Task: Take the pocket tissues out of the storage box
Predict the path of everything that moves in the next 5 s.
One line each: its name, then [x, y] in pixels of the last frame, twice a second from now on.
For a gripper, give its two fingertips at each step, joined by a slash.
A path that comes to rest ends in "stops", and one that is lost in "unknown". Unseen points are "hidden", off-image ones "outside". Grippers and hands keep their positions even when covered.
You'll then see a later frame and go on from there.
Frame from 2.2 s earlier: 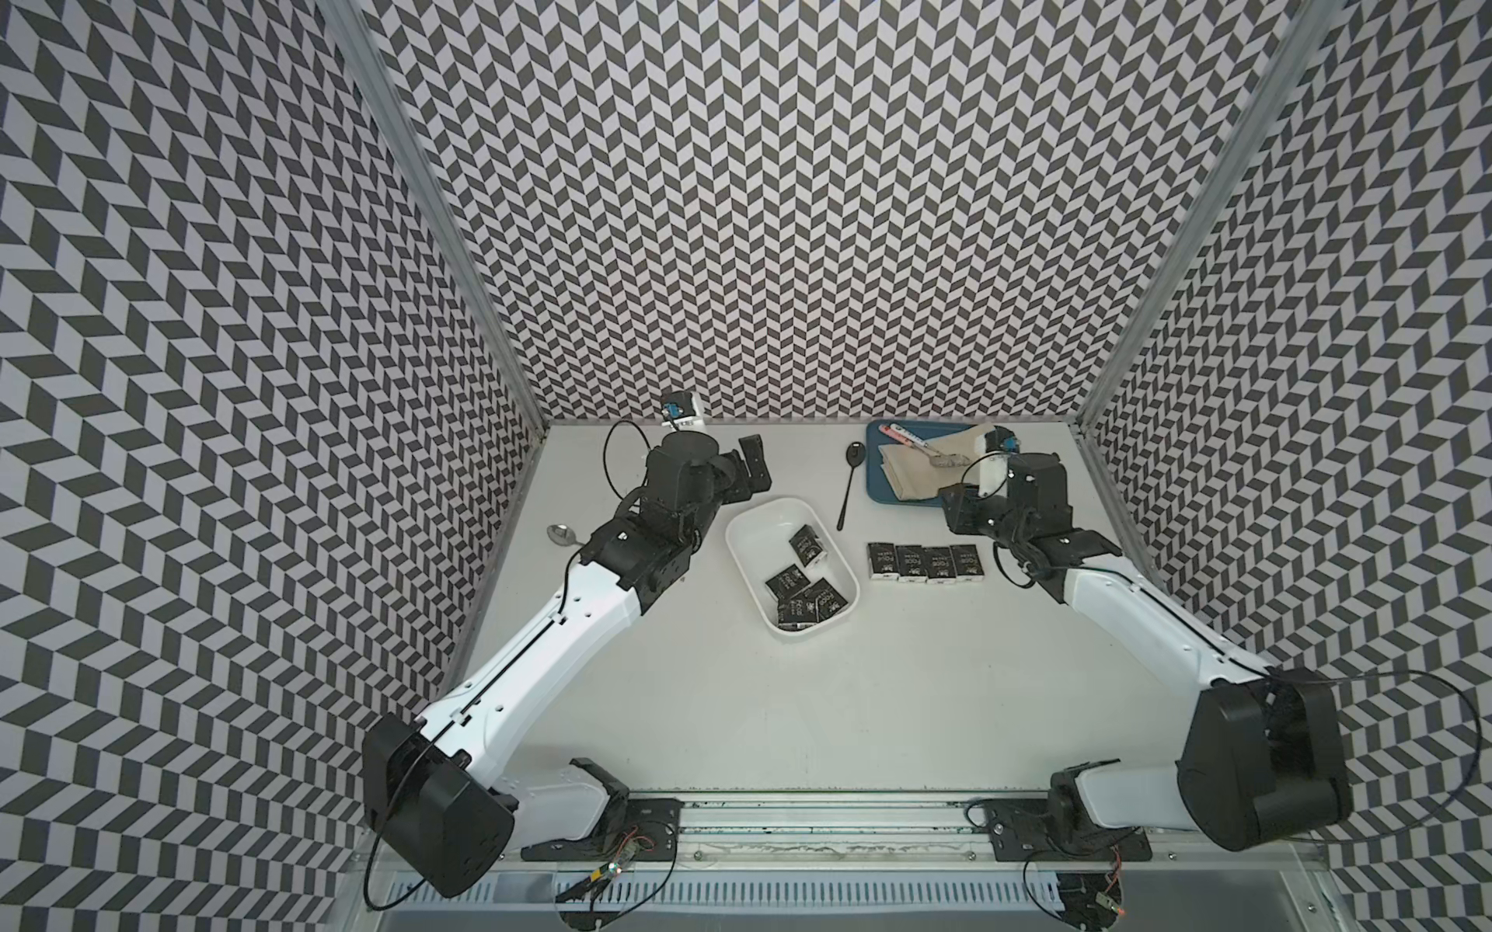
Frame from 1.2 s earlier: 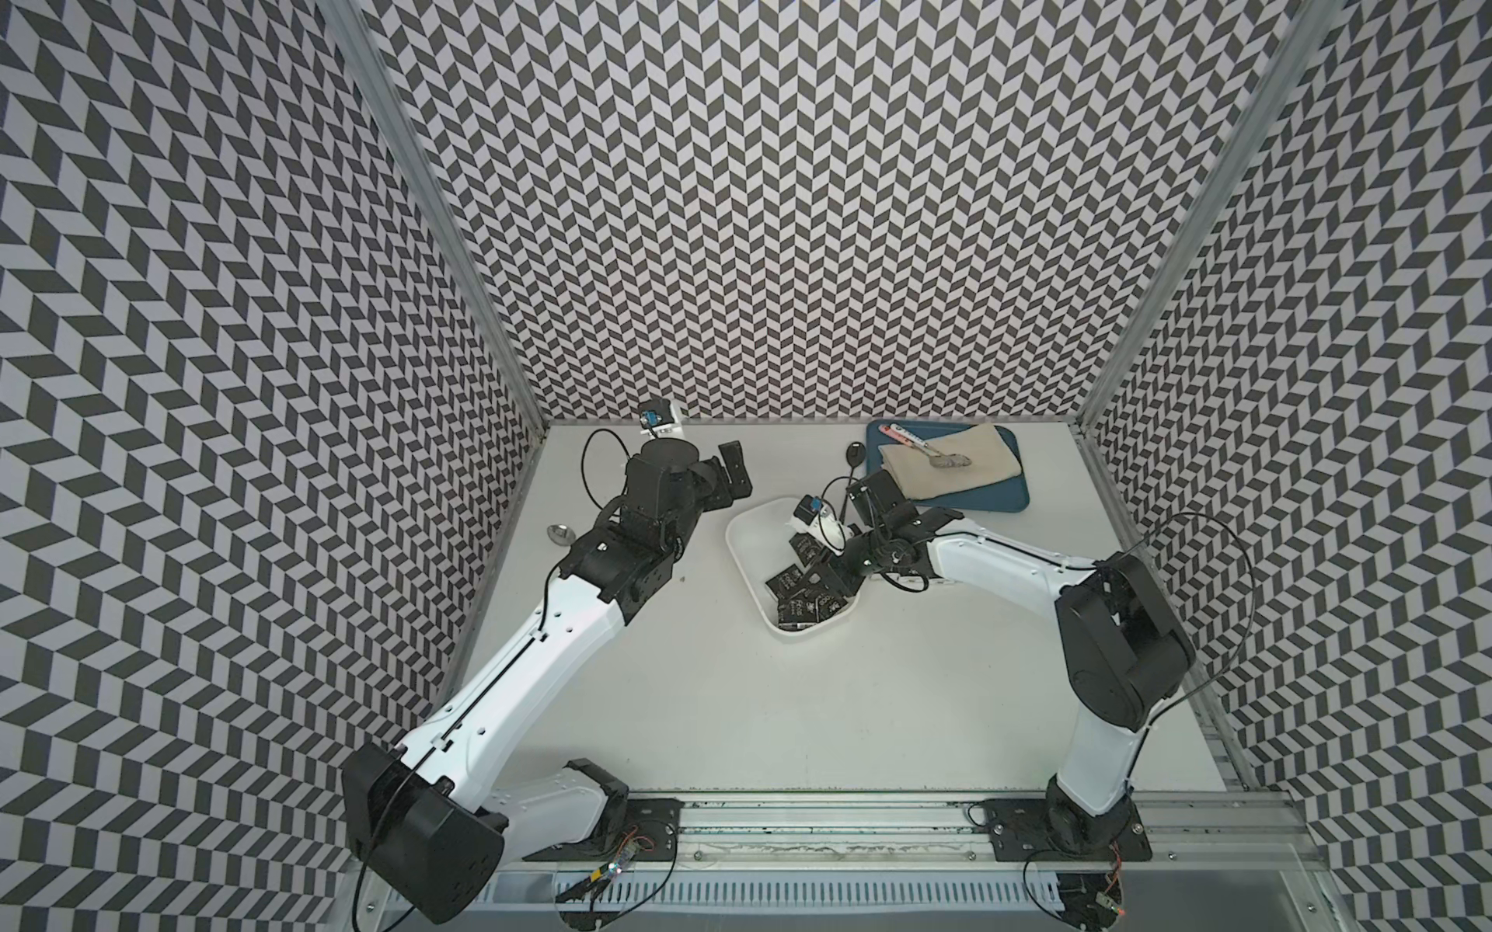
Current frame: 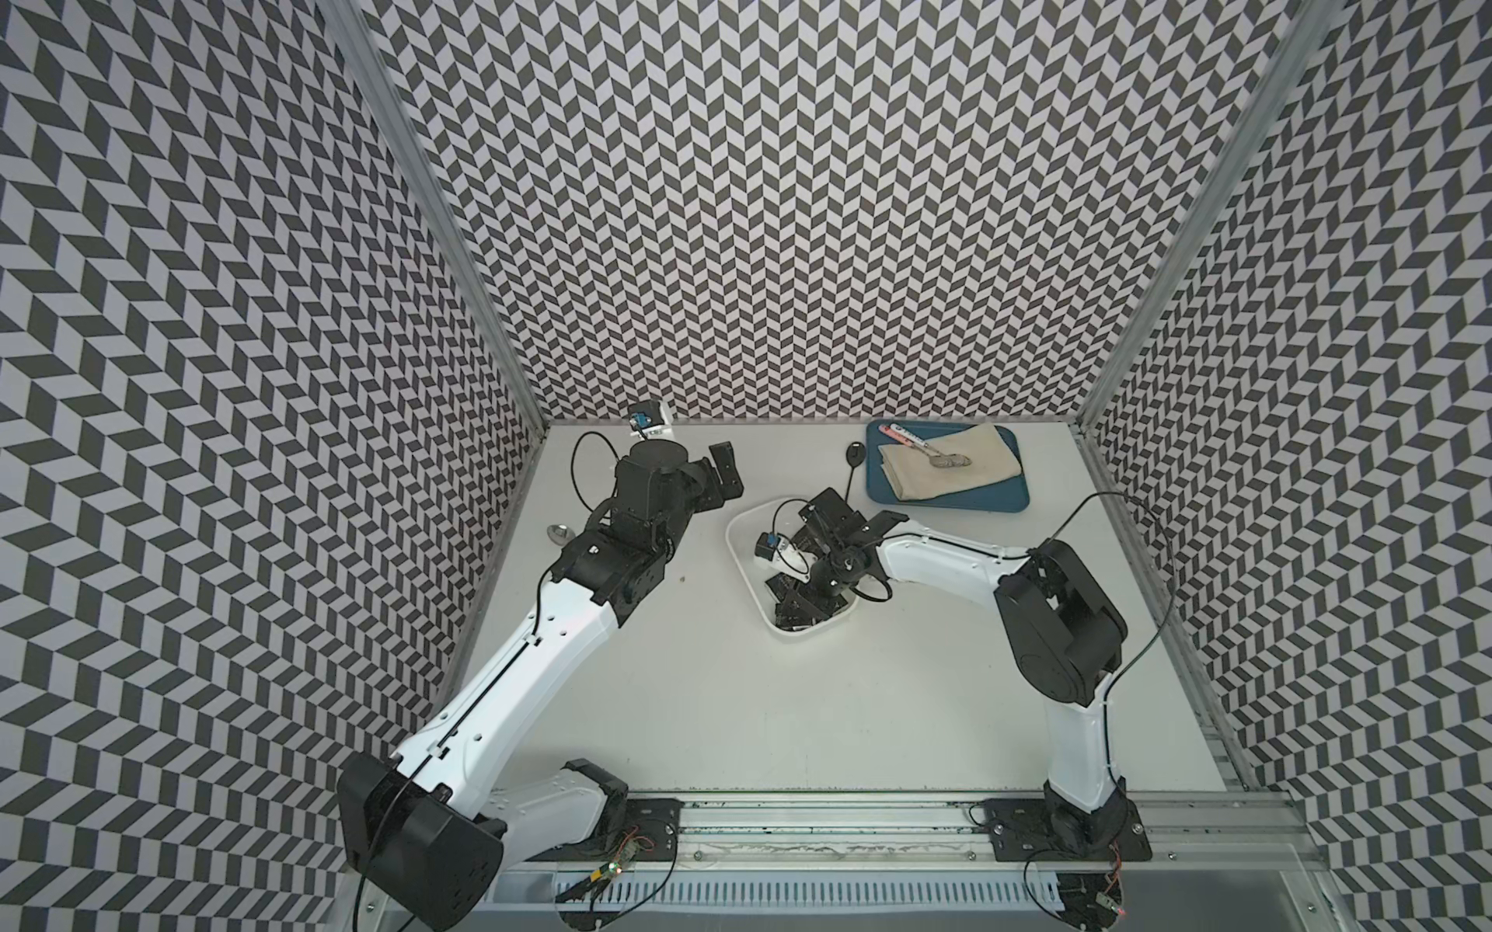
black pocket tissue pack: [797, 610] [795, 608] [830, 572] [860, 576] [886, 608] [902, 627] stops
robot's right gripper: [785, 614]/[789, 603] [785, 606]/[786, 603] [811, 552]/[813, 550] [887, 573]/[890, 572] [901, 615]/[909, 614] [891, 604]/[914, 600] [900, 621]/[922, 619] [921, 610]/[933, 611] [929, 617]/[933, 618] [920, 631]/[923, 631] [917, 630]/[922, 629]

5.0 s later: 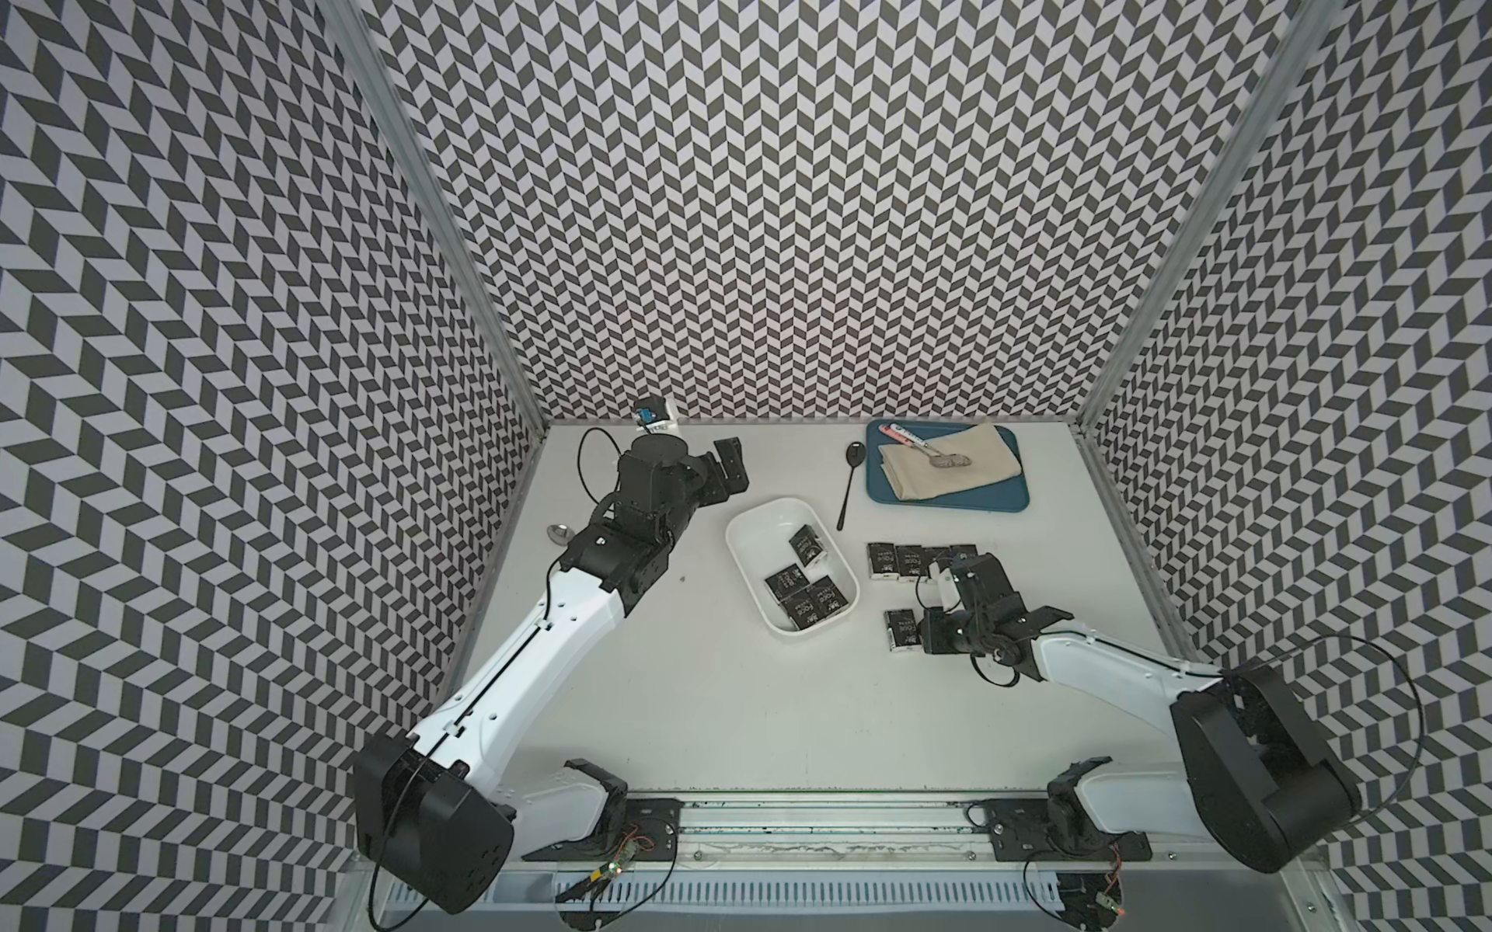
black pocket tissue pack: [902, 627] [902, 627] [899, 626] [886, 610] [887, 599] stops
robot's right gripper: [917, 630]/[922, 629] [902, 615]/[922, 615] [898, 633]/[913, 632] [885, 609]/[897, 609] [890, 600]/[901, 601] [889, 596]/[901, 597] [894, 591]/[910, 592] [865, 545]/[884, 544] [790, 541]/[812, 533] stops

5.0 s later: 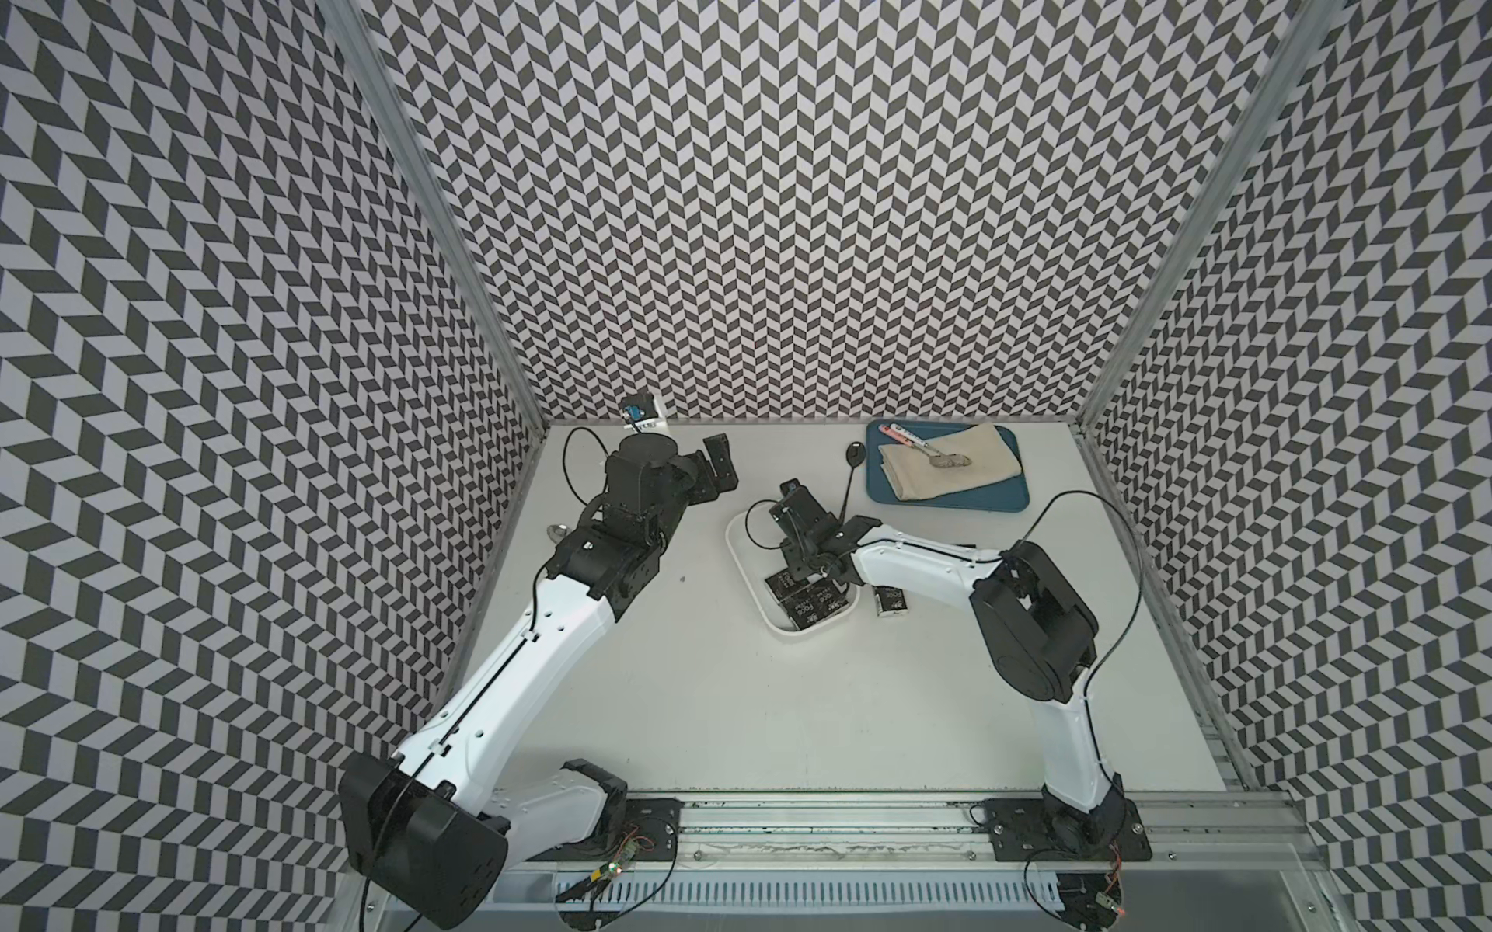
robot's right gripper: [797, 549]/[818, 540] [801, 553]/[809, 549] [789, 553]/[808, 545] [785, 554]/[802, 546] [790, 551]/[793, 549] [795, 520]/[797, 519] [877, 526]/[879, 526] [927, 592]/[930, 592] [930, 581]/[941, 582] [936, 588]/[958, 591] [927, 598]/[946, 601]

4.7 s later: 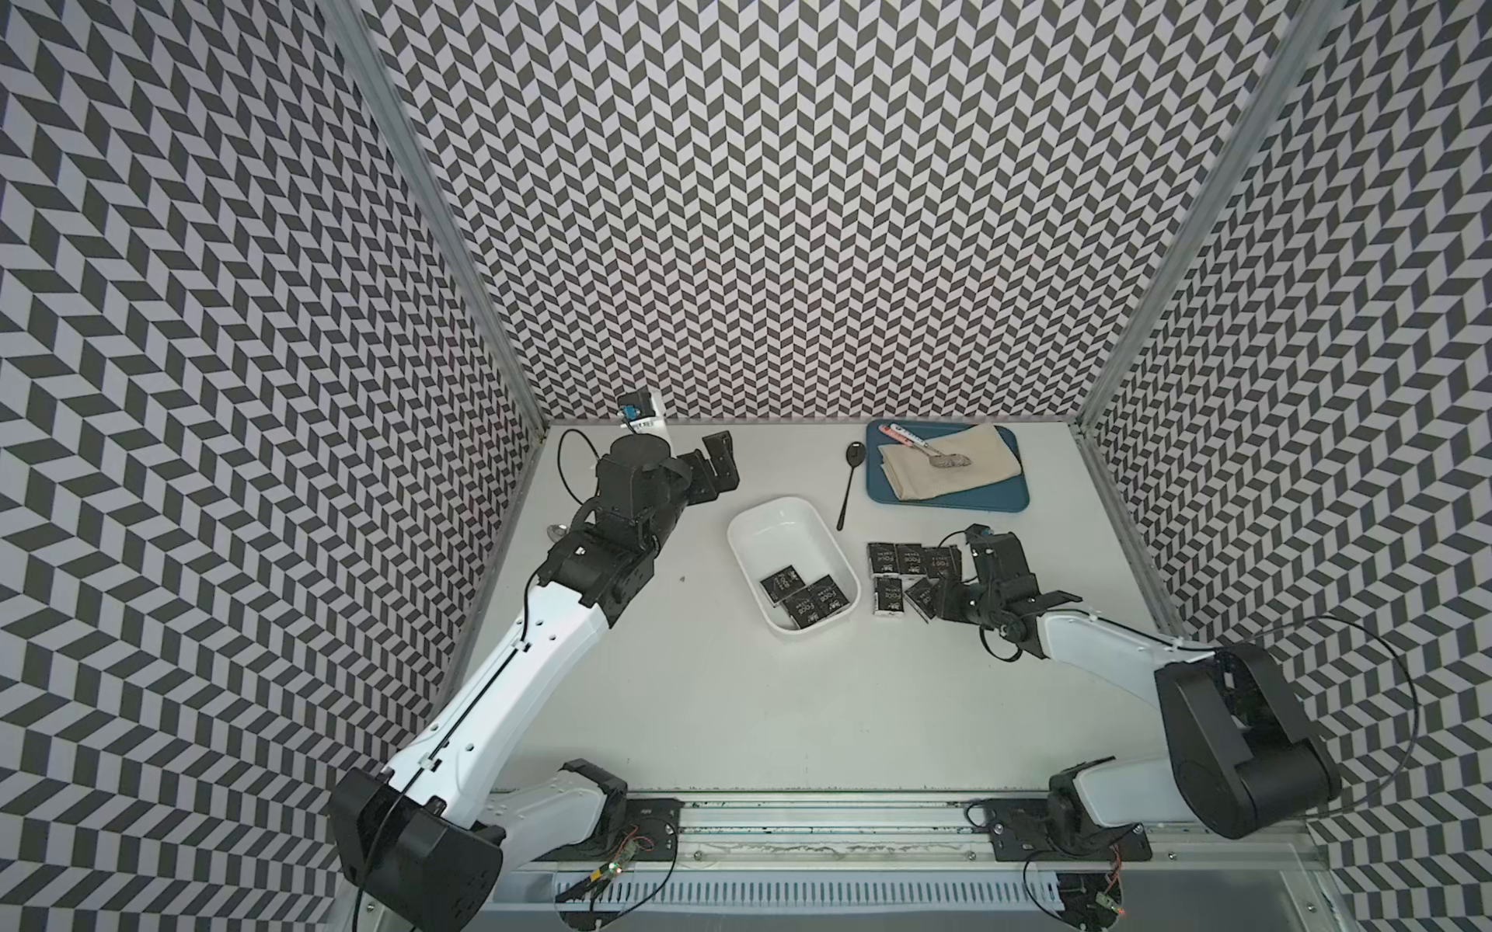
robot's right gripper: [931, 593]/[951, 596] [927, 606]/[946, 609] [928, 607]/[938, 608] [927, 605]/[934, 606] [925, 601]/[934, 604] [920, 549]/[935, 552] [796, 553]/[814, 547] [784, 579]/[803, 571] [780, 578]/[793, 572] [783, 573]/[785, 572] [788, 538]/[790, 537]

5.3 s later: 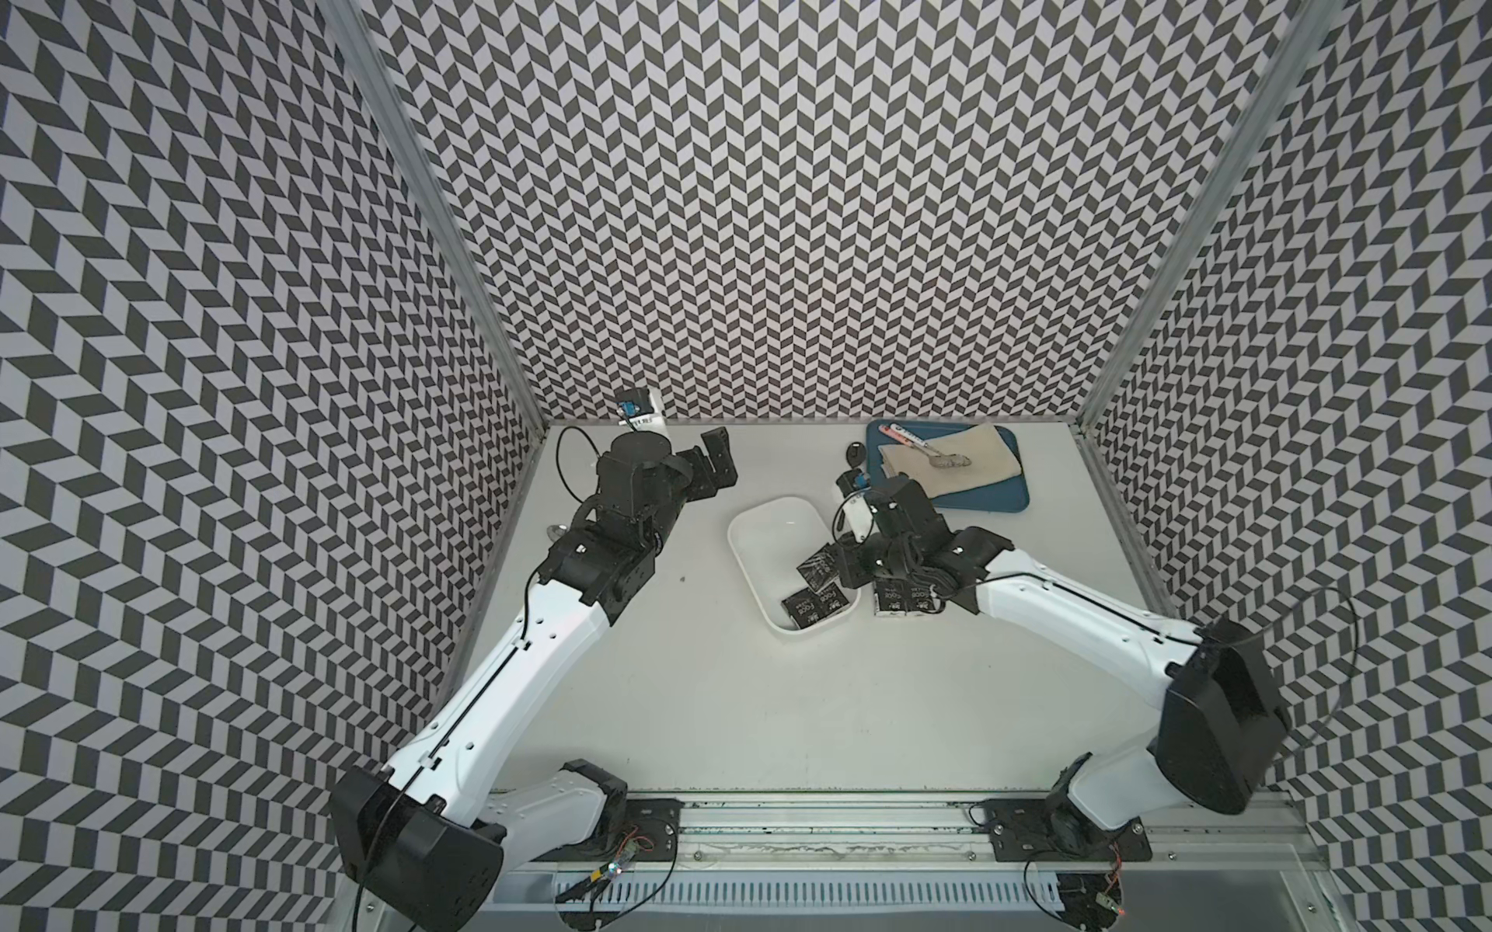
black pocket tissue pack: [818, 569] [859, 650] [870, 663] [872, 662] [872, 662] [871, 660] [867, 654] [865, 652] [863, 650] [895, 641] [914, 638]
robot's right gripper: [831, 551]/[832, 551] [876, 641]/[877, 640] [872, 643]/[884, 639] [875, 650]/[896, 647] [888, 696]/[910, 696] [871, 689]/[893, 689] [867, 655]/[889, 656] [864, 652]/[883, 652] [871, 652]/[879, 651] [904, 643]/[914, 643] [916, 630]/[927, 631]

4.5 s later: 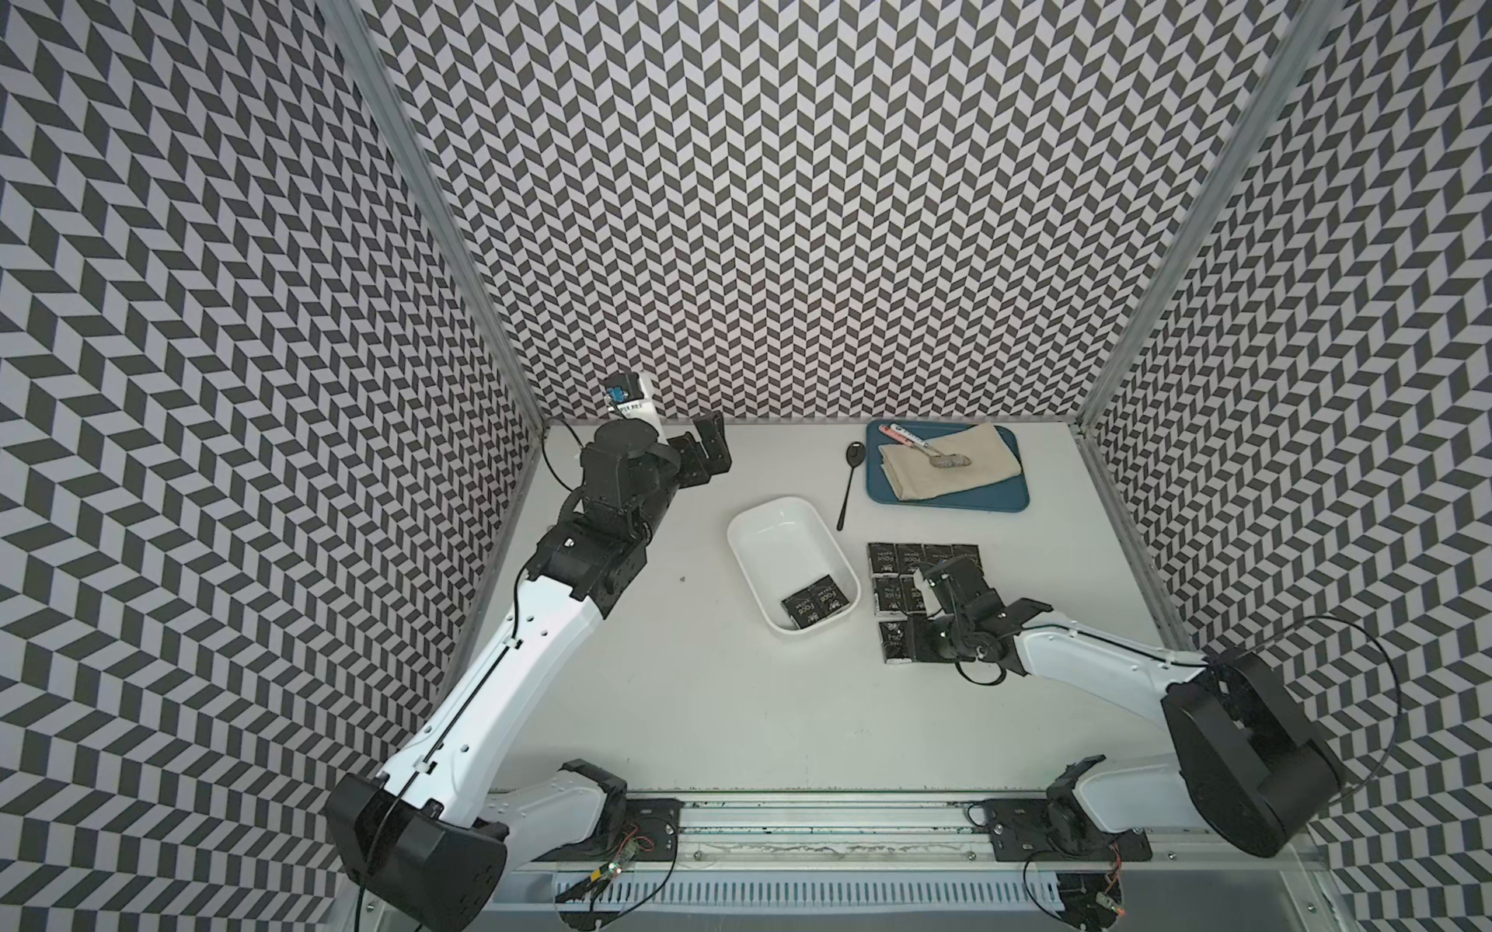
black pocket tissue pack: [895, 641] [914, 638] [932, 636] [965, 634] [963, 617] [953, 601] [946, 593] stops
robot's right gripper: [904, 643]/[914, 643] [916, 630]/[927, 631] [940, 640]/[953, 640] [974, 638]/[990, 640] [967, 616]/[984, 617] [956, 602]/[972, 603] [947, 594]/[963, 595] [947, 575]/[969, 577] [849, 549]/[871, 546] [800, 583]/[820, 576] [824, 546]/[849, 538]

